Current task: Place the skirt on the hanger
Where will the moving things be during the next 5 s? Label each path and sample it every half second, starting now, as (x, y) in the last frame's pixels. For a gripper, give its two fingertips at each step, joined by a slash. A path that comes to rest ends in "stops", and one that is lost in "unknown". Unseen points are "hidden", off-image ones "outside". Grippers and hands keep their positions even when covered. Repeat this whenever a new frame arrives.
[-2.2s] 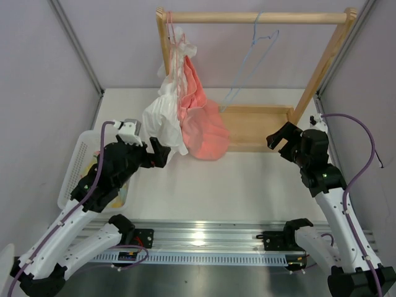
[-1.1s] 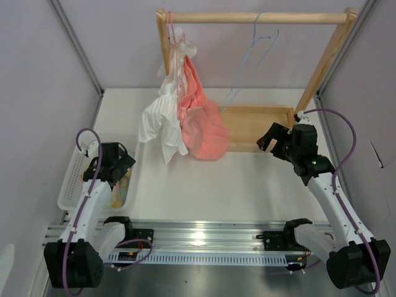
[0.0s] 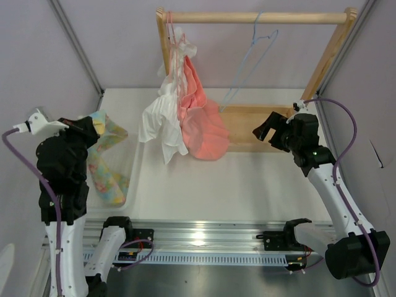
floral skirt: (106, 158) (124, 150) (162, 173) (198, 173) (210, 161) (208, 165) (206, 172) (205, 173) (204, 174) (202, 173) (204, 166)
robot's left gripper: (89, 116)/(89, 116) (119, 101)/(119, 101) (169, 139)/(169, 139) (222, 135)/(222, 135) (223, 110)/(223, 110) (223, 130)/(223, 130) (222, 132)/(222, 132) (220, 134)/(220, 134) (220, 134)/(220, 134) (219, 132)/(219, 132) (223, 126)/(223, 126)
robot's right gripper: (254, 131)/(271, 139) (253, 129)/(271, 136) (254, 128)/(271, 135) (258, 132)/(275, 140) (259, 149)/(274, 159) (246, 149)/(259, 161) (240, 158)/(251, 171) (244, 157)/(253, 170) (236, 163)/(242, 171) (238, 163)/(239, 164) (252, 146)/(252, 146)

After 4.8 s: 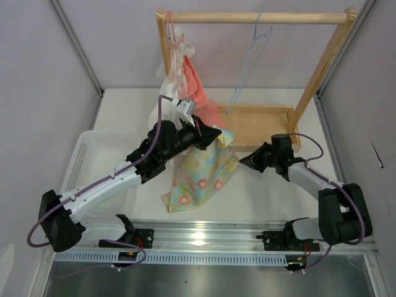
floral skirt: (202, 172) (210, 154) (227, 135) (228, 154) (214, 179) (215, 178) (226, 164) (256, 134) (257, 131) (249, 133) (250, 123)
blue wire hanger: (251, 62) (258, 61) (290, 58) (279, 64) (292, 64) (287, 64) (284, 65) (285, 64) (294, 62) (296, 63) (297, 64)
robot's left gripper: (221, 131)/(221, 131) (225, 105)/(225, 105) (255, 92)/(255, 92) (250, 123)/(250, 123) (221, 179)/(221, 179) (212, 188)/(212, 188) (221, 163)/(221, 163) (228, 79)/(228, 79) (217, 124)/(217, 124) (215, 132)/(215, 132) (217, 115)/(217, 115)
robot's right gripper: (241, 161)/(241, 161) (275, 96)/(275, 96) (261, 122)/(266, 130) (258, 140)/(267, 154) (258, 156)/(267, 170) (247, 169)/(255, 177) (262, 149)/(262, 149) (298, 88)/(298, 88) (292, 107)/(292, 107) (287, 99)/(287, 99) (290, 79)/(290, 79)

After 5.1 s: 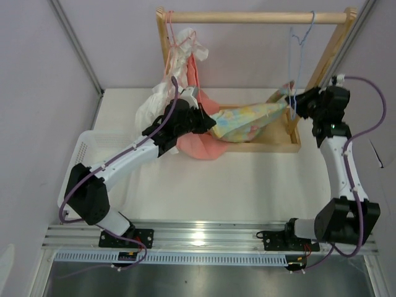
floral skirt: (250, 121) (246, 151) (246, 155) stops
blue wire hanger: (298, 64) (298, 62) (299, 64) (298, 61) (297, 64) (291, 62) (289, 57) (277, 56) (260, 82) (240, 156) (251, 181)
robot's left gripper: (214, 122)/(214, 122) (197, 153)/(208, 156) (214, 111)/(229, 118) (257, 74)/(274, 78) (277, 68)/(298, 72) (282, 66)/(306, 68) (286, 68)/(286, 68) (280, 53)/(280, 53) (248, 86)/(248, 86) (233, 152)/(233, 152) (239, 177)/(239, 177)
robot's right gripper: (288, 98)/(288, 98) (283, 150)/(291, 162) (286, 139)/(295, 153) (290, 121)/(300, 133) (278, 143)/(289, 155) (283, 145)/(294, 157) (281, 146)/(292, 158) (280, 144)/(291, 155) (285, 139)/(295, 151) (289, 137)/(300, 149) (289, 151)/(299, 162)

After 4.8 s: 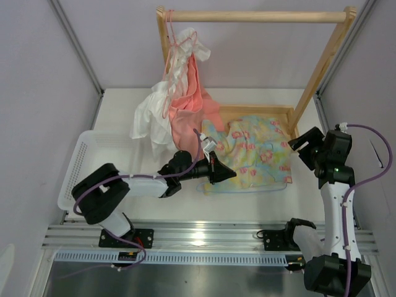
blue wire hanger: (246, 177) (252, 182) (252, 181) (252, 182) (252, 182) (251, 182) (256, 180) (255, 176) (254, 174) (252, 179) (252, 179)
robot's left gripper: (236, 174)/(236, 174) (240, 175)/(240, 175) (242, 172)/(242, 172) (240, 172)/(240, 172) (237, 174)/(237, 174) (228, 175)/(228, 175) (232, 181)/(232, 181) (224, 175)/(224, 175) (223, 170)/(223, 170) (218, 175)/(218, 175) (224, 173)/(224, 173)
robot's right gripper: (290, 142)/(301, 155) (286, 166)/(295, 176) (287, 176)/(293, 183) (284, 177)/(290, 183) (288, 177)/(289, 177) (293, 168)/(293, 168) (291, 162)/(291, 162) (295, 155)/(295, 155) (301, 160)/(301, 160) (296, 166)/(299, 170) (270, 165)/(280, 175)

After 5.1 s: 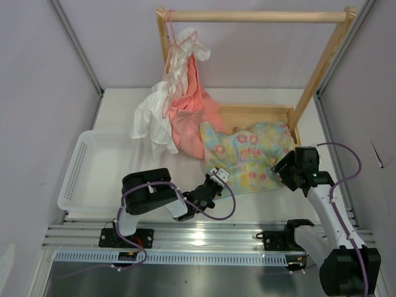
blue wire hanger: (252, 179) (252, 179) (252, 179) (252, 178) (252, 177) (252, 176) (252, 175) (255, 170) (259, 163) (259, 157) (258, 149)
robot's left gripper: (225, 172)/(225, 172) (226, 171)/(226, 171) (227, 171)/(227, 171) (226, 170)/(226, 170) (226, 170)/(226, 170) (226, 170)/(226, 170) (224, 170)/(224, 170) (230, 166)/(230, 166) (238, 163)/(238, 163) (233, 155)/(233, 155) (236, 153)/(236, 153)
robot's right gripper: (272, 169)/(283, 180) (283, 167)/(292, 178) (260, 181)/(268, 189) (252, 183)/(259, 191) (251, 185)/(255, 189) (259, 182)/(259, 182) (271, 181)/(271, 181) (263, 176)/(263, 176) (254, 187)/(254, 187) (260, 190)/(260, 190) (261, 196)/(267, 200)

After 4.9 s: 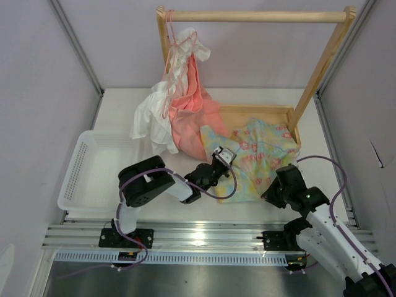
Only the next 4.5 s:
floral skirt: (251, 160) (245, 155) (252, 143) (246, 147) (247, 148) (247, 146) (248, 146) (250, 144) (252, 145) (256, 145)
blue wire hanger: (259, 152) (257, 131) (260, 109) (254, 120) (251, 122) (249, 118) (249, 118) (249, 118) (251, 117) (253, 117)
robot's left gripper: (236, 154)/(236, 154) (236, 143)/(236, 143) (237, 123)/(237, 123) (236, 132)/(236, 132) (234, 133)/(234, 133) (233, 128)/(233, 128) (234, 129)/(234, 129) (234, 129)/(234, 129) (235, 127)/(235, 127) (236, 127)/(236, 127)
robot's right gripper: (262, 196)/(266, 199) (264, 151)/(274, 160) (267, 120)/(275, 129) (259, 147)/(269, 157) (254, 160)/(264, 174) (251, 160)/(259, 173) (248, 152)/(254, 164) (259, 142)/(259, 143) (270, 127)/(271, 128) (275, 133)/(275, 133)

